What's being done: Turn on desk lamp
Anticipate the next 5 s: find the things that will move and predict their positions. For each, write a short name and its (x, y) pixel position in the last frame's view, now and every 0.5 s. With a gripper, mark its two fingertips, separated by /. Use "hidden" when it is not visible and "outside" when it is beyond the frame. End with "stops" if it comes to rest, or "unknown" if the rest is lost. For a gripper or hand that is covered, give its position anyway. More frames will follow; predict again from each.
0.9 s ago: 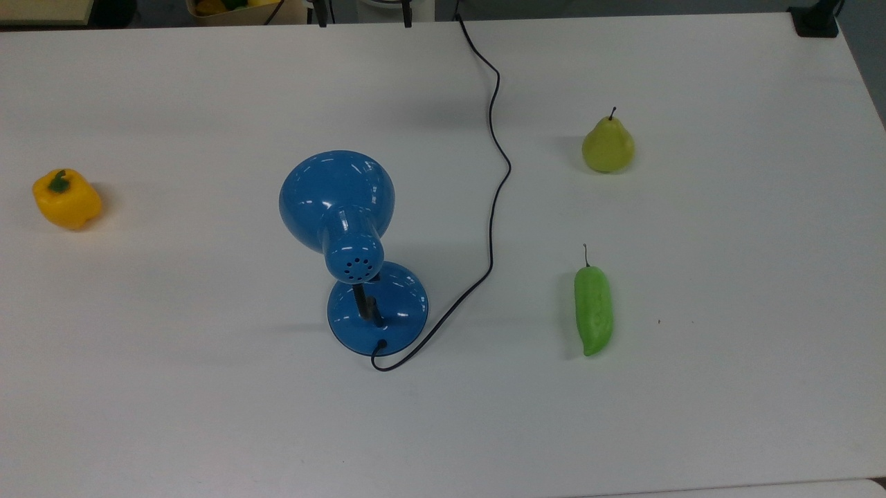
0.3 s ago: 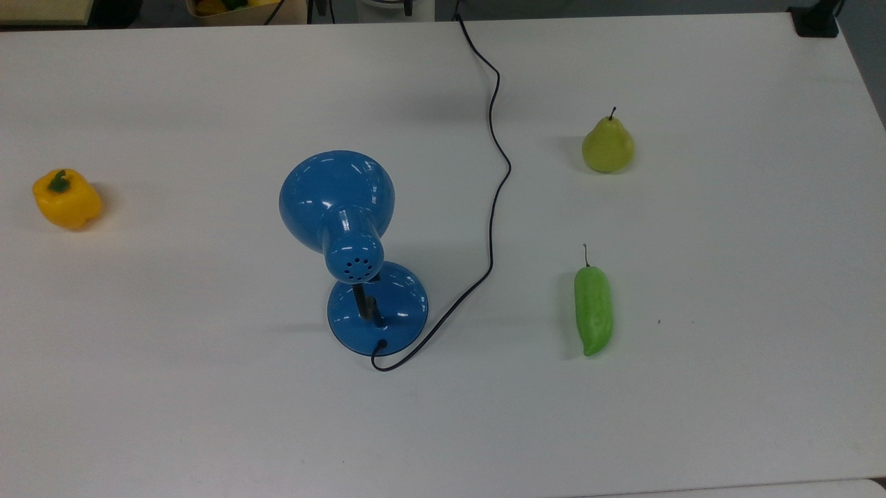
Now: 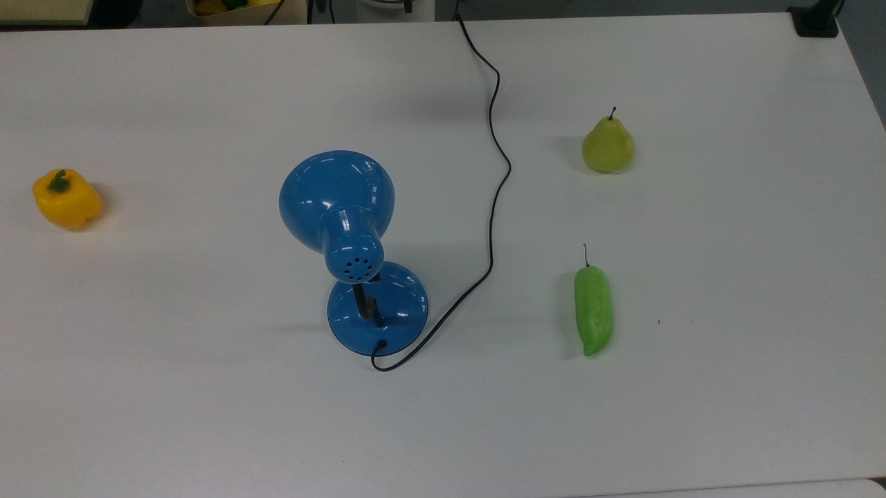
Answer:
black two-finger robot gripper: (323, 10)/(408, 11) (335, 16)/(397, 16) (364, 22)/(371, 22) (369, 39)/(376, 39) (371, 78)/(378, 78) (367, 152)/(373, 152) (364, 214)/(371, 214) (364, 250)/(371, 250) (365, 265)/(372, 265) (366, 276)/(373, 276) (368, 280)/(375, 280)

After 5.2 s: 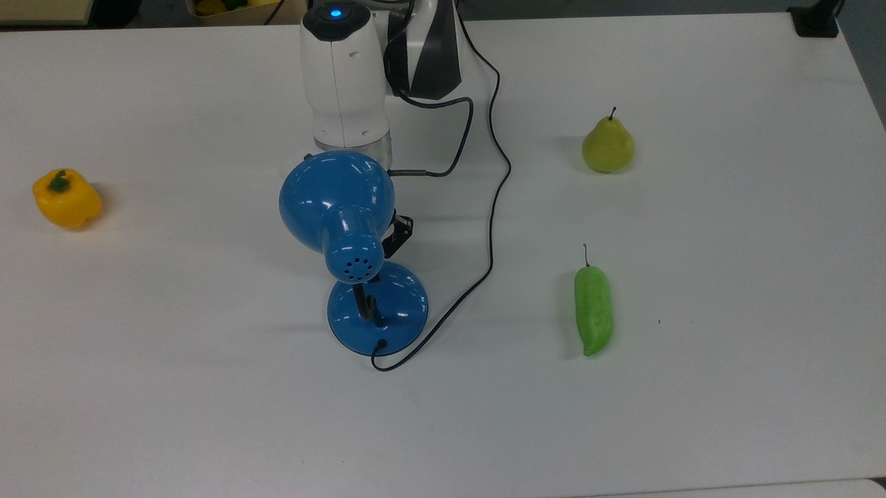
black two-finger robot gripper: (368, 281)/(375, 281) (368, 283)/(375, 283) (370, 283)/(377, 283) (373, 261)/(380, 261) (385, 194)/(401, 194) (380, 118)/(418, 117) (354, 46)/(423, 46) outside outside (324, 31)/(412, 25) (326, 32)/(413, 25)

